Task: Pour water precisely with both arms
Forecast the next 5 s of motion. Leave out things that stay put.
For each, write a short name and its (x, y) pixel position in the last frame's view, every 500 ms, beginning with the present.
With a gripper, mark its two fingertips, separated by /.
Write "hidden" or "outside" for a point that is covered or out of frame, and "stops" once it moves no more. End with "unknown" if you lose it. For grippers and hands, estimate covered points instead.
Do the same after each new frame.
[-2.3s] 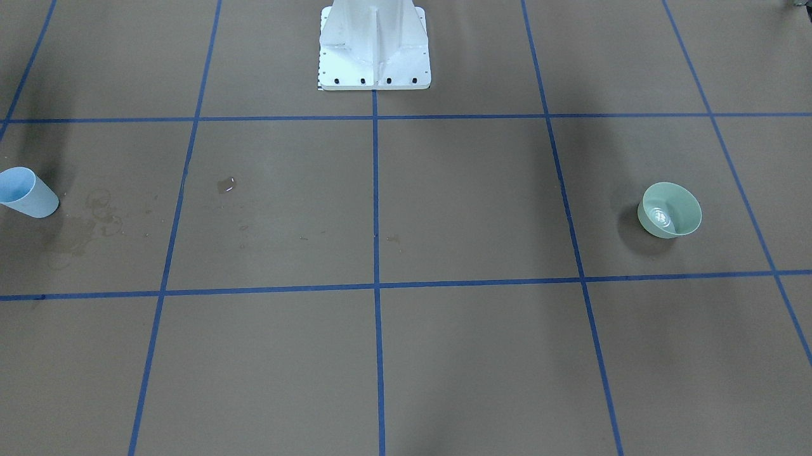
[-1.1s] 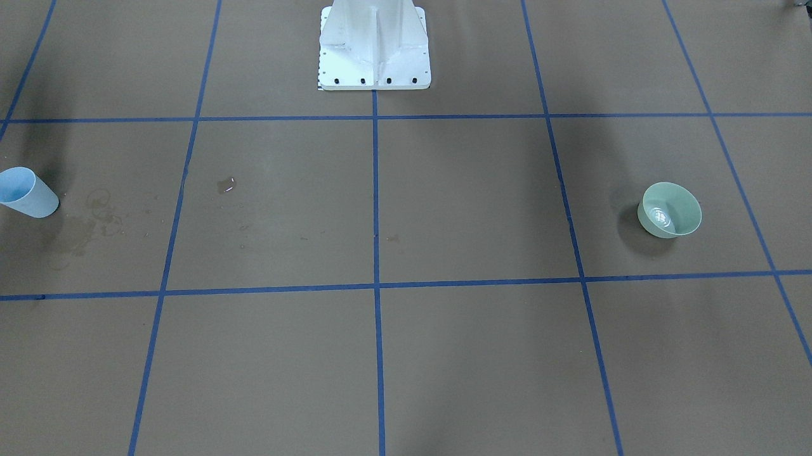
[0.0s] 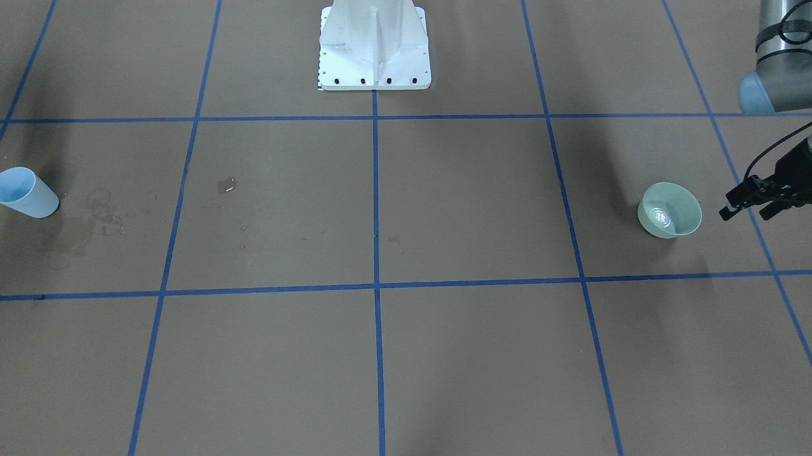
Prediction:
pale green bowl: (670, 210) (670, 210) (670, 210) (669, 210) (652, 194) (597, 191) (491, 205) (403, 222) (388, 230) (381, 234) (374, 237)
robot's left gripper: (759, 217)/(721, 216) (726, 214)/(690, 211) (707, 210)/(672, 207) (693, 210)/(682, 209) (679, 202)/(678, 202) (647, 183)/(646, 183) (516, 182)/(514, 182) (428, 213)/(427, 213) (404, 223)/(403, 223) (403, 224)/(401, 224) (413, 221)/(388, 230)

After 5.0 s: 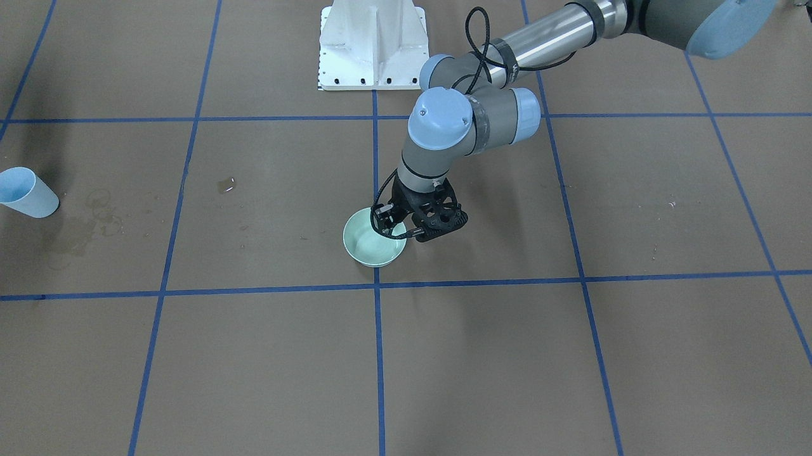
robot's left gripper: (413, 222)/(389, 230) (435, 210)/(391, 224) (459, 187)/(413, 201) (473, 186)/(429, 202) (479, 190)/(435, 206) stops
robot's right gripper: outside outside outside outside outside outside (30, 137)/outside (45, 150)/(1, 133) (55, 162)/(12, 145) (65, 175)/(24, 160) (63, 182)/(21, 167)

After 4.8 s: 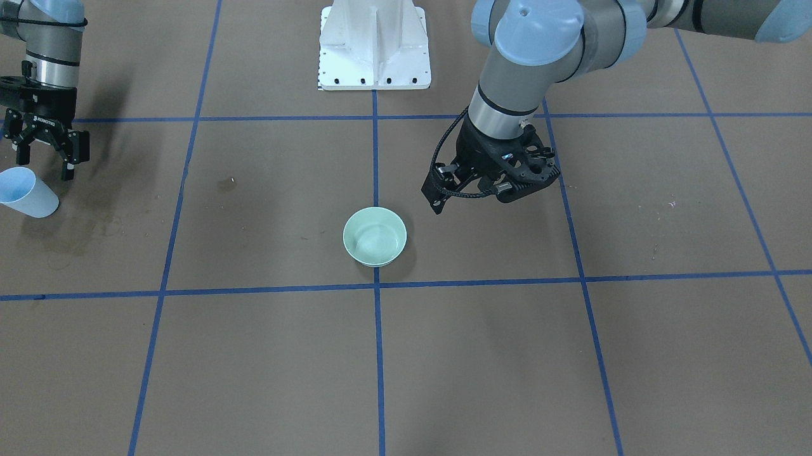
robot's right gripper: (66, 180)/(25, 165) (58, 187)/(16, 172) (58, 192)/(16, 177) (57, 197)/(15, 182) (53, 199)/(11, 183) (53, 202)/(11, 186) (53, 207)/(10, 191) (53, 214)/(10, 197) (43, 217)/(3, 200) (24, 222)/outside outside

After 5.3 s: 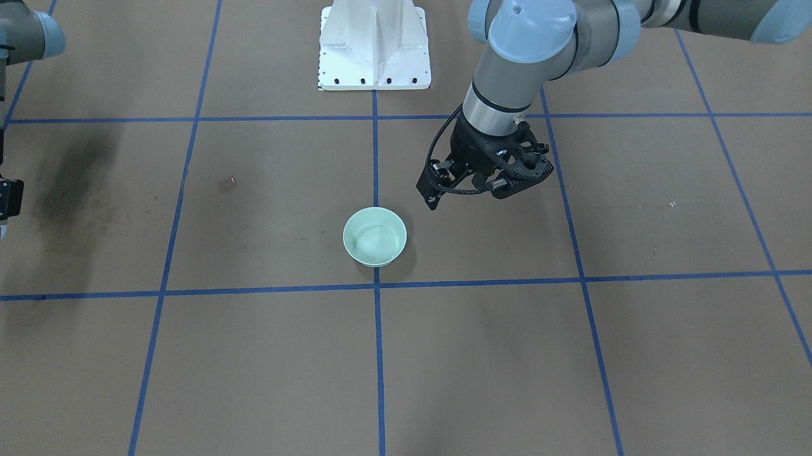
light blue cup: hidden (0, 247) (43, 226) (153, 210) (234, 208) (305, 206) (321, 204) (338, 202) (351, 200) stops
robot's left gripper: (475, 187)/(432, 204) (488, 181)/(445, 195) (524, 177)/(480, 187) (562, 174)/(517, 180) (583, 176)/(537, 182) (591, 179)/(544, 184) (592, 180)/(546, 186) (595, 181)/(548, 186) (609, 183)/(562, 188) stops
robot's right gripper: outside (7, 257)/outside (82, 242)/(32, 256) (193, 218)/(152, 245) (283, 223)/(247, 249) (324, 212)/(294, 234) (331, 201)/(305, 223) (339, 188)/(316, 210) (355, 193)/(334, 215) (364, 192)/(343, 213) (354, 191)/(333, 212)

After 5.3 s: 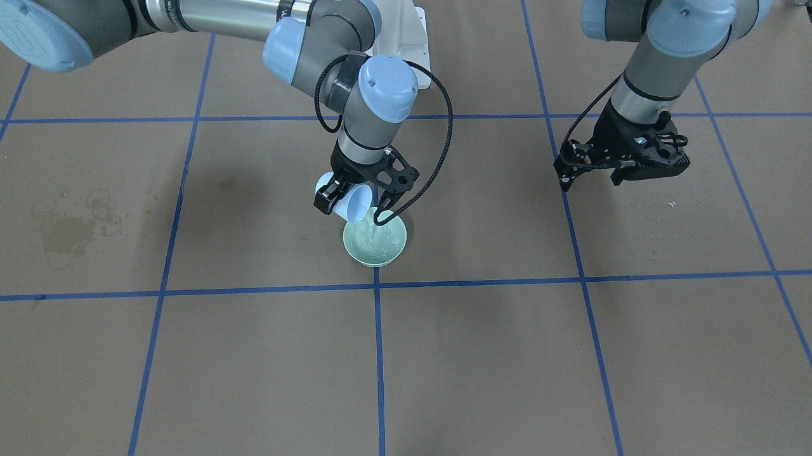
light blue cup: (345, 198) (307, 211) (269, 224) (185, 238) (42, 252) hidden (16, 231) (15, 232) stops
robot's right gripper: (348, 190)/(327, 211) (348, 189)/(325, 211) (333, 217)/(299, 239) (221, 259)/(171, 267) (43, 273)/outside (9, 253)/outside (32, 250)/(0, 235) (26, 257)/outside (25, 258)/outside (25, 258)/outside (30, 255)/outside

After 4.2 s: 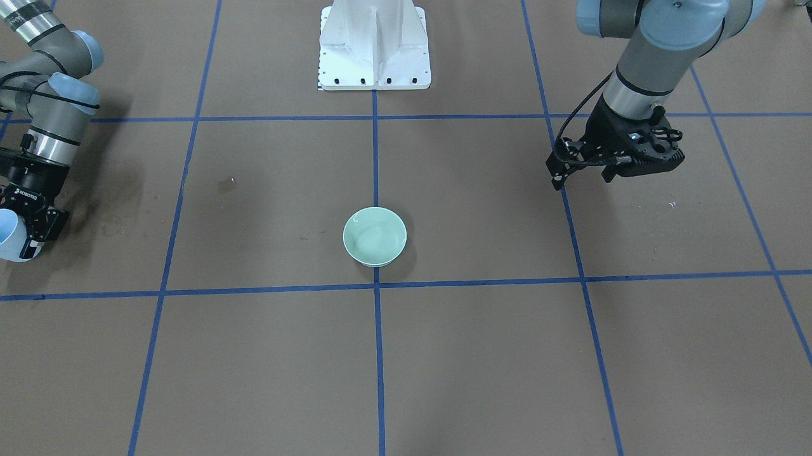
robot's left gripper: (603, 180)/(556, 186) (602, 180)/(556, 186) (602, 180)/(556, 186) (603, 180)/(556, 186) (603, 179)/(557, 185) (594, 180)/(547, 185) (500, 166)/(455, 170) (437, 190)/(394, 195) (417, 223)/(376, 230) (419, 229)/(380, 236) (405, 229)/(387, 232)
robot's right gripper: (23, 258)/outside (28, 257)/outside (27, 252)/outside (34, 237)/outside (20, 209)/outside (4, 193)/outside outside outside outside outside outside

